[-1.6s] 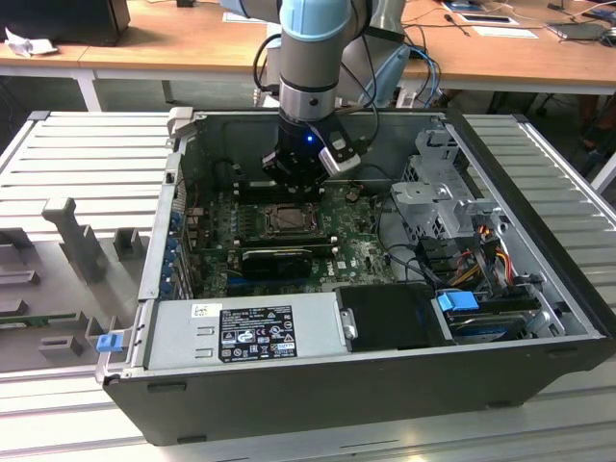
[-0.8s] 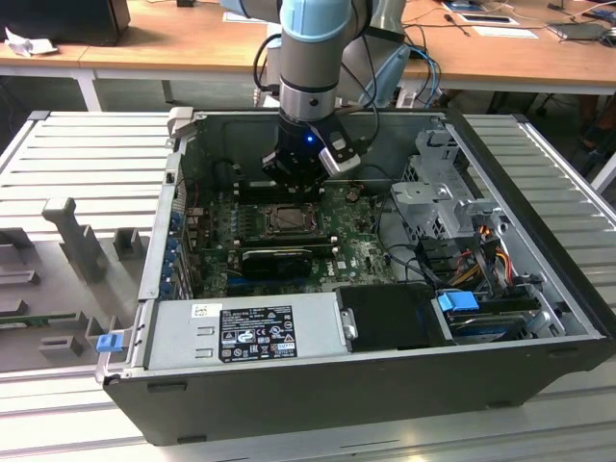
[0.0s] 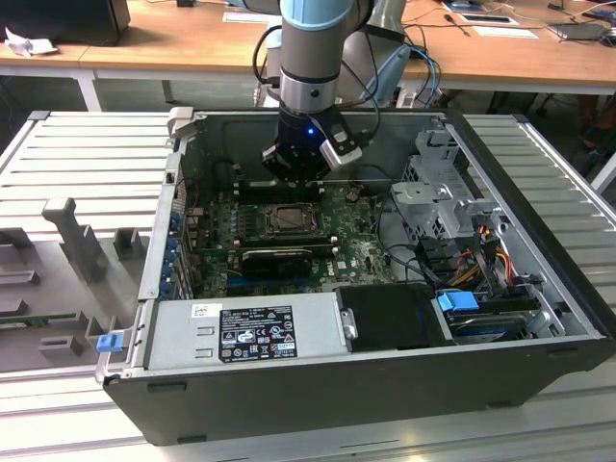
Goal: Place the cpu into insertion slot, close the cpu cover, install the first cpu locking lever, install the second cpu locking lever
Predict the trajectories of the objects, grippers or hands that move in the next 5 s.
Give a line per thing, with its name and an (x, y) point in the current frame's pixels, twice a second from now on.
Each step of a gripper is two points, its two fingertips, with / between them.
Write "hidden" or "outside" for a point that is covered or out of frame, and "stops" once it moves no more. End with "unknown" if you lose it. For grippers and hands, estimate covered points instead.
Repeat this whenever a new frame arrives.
gripper: (299, 198)/(299, 198) (299, 199)/(299, 199) (299, 200)/(299, 200) (299, 202)/(299, 202) (300, 199)/(300, 199) (301, 187)/(300, 187) (302, 192)/(302, 192) (303, 199)/(303, 200) (304, 205)/(304, 205) (304, 211)/(304, 211) (305, 218)/(304, 219)

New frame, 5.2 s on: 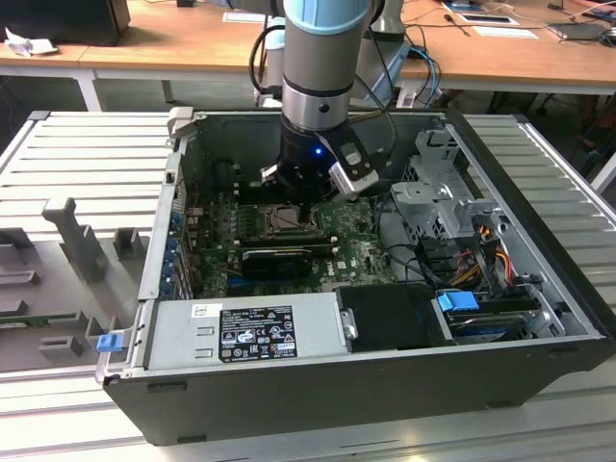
metal cpu locking lever: (289, 222) (289, 223) (288, 226) (288, 229) (288, 231) stops
gripper: (303, 221)/(303, 221) (290, 224)/(289, 224) (282, 228)/(281, 228) (278, 229)/(277, 229) (275, 231)/(275, 231) (274, 231)/(273, 231) (271, 233)/(270, 233) (267, 234)/(267, 234) (266, 237)/(266, 237) stops

